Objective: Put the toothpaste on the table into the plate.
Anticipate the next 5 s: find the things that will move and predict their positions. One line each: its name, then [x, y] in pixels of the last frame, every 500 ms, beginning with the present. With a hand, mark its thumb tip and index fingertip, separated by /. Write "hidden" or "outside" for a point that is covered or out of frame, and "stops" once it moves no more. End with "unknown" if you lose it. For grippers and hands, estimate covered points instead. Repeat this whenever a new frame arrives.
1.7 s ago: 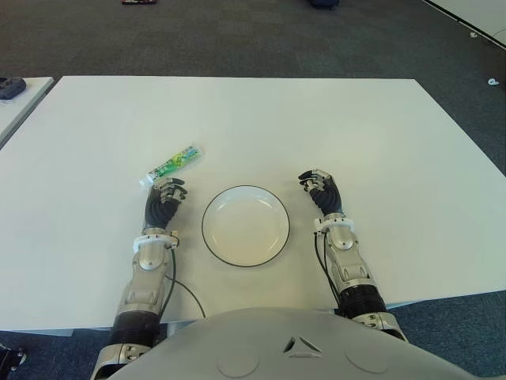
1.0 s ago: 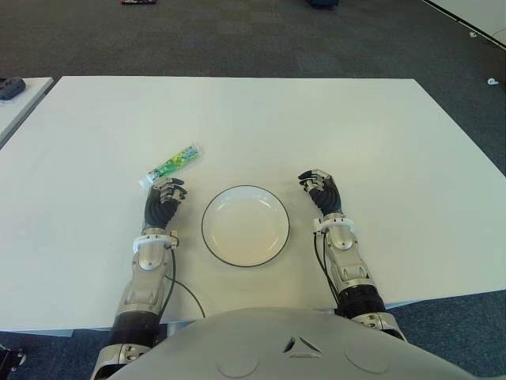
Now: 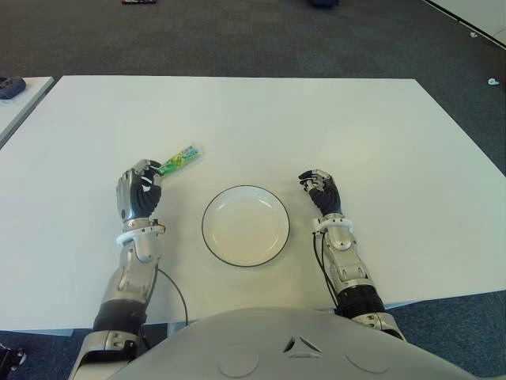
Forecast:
left robot hand: [156, 171]/[161, 165] [158, 161]/[157, 150] [160, 151]/[153, 135] [165, 153]/[157, 136] [170, 167]/[164, 150] [172, 171]/[167, 155] [173, 169]/[169, 153] [173, 169]/[169, 152] [173, 169]/[170, 152] [172, 167]/[170, 151] [169, 162]/[171, 150]

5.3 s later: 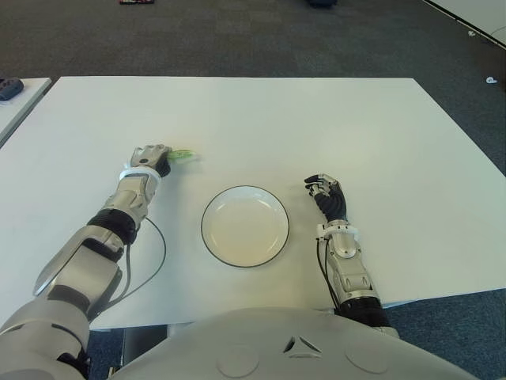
green toothpaste tube: [164, 157] [164, 156] [164, 156] [166, 156] [168, 155] [185, 140] [201, 142] [229, 165] [246, 196] [251, 214] [249, 208]
left robot hand: [168, 159]/[172, 150] [168, 159]/[172, 149] [169, 158]/[173, 149] [170, 158]/[174, 148] [172, 158]/[176, 148] [192, 144]/[197, 133] [205, 146]/[213, 135] [232, 171]/[244, 161] [250, 203]/[261, 192] [252, 220]/[262, 210] [250, 214]/[260, 203]

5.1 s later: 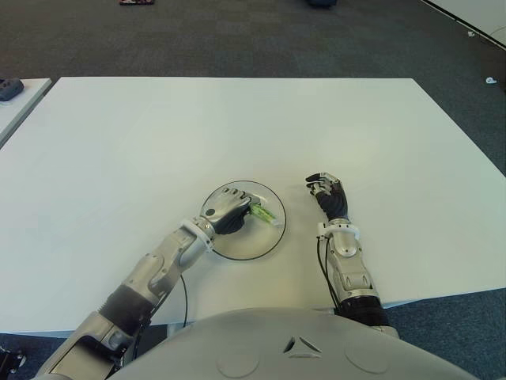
green toothpaste tube: [248, 207] [259, 209] [253, 214] [244, 208] stops
left robot hand: [249, 213]/[260, 201] [256, 218]/[274, 191] [265, 229]/[270, 187] [263, 226]/[266, 183] [259, 207]/[246, 150] [206, 164]/[182, 114] [185, 158]/[157, 125] [184, 161]/[157, 139] [181, 158]/[176, 149] [185, 164]/[191, 157] [190, 166]/[196, 161]
right robot hand: [312, 184]/[305, 179] [312, 184]/[305, 179] [312, 184]/[305, 179] [311, 185]/[305, 180] [311, 185]/[304, 180] [312, 184]/[306, 179] [311, 181]/[305, 177] [314, 179]/[308, 174] [318, 171]/[310, 166] [322, 165]/[314, 160] [325, 162]/[318, 158]

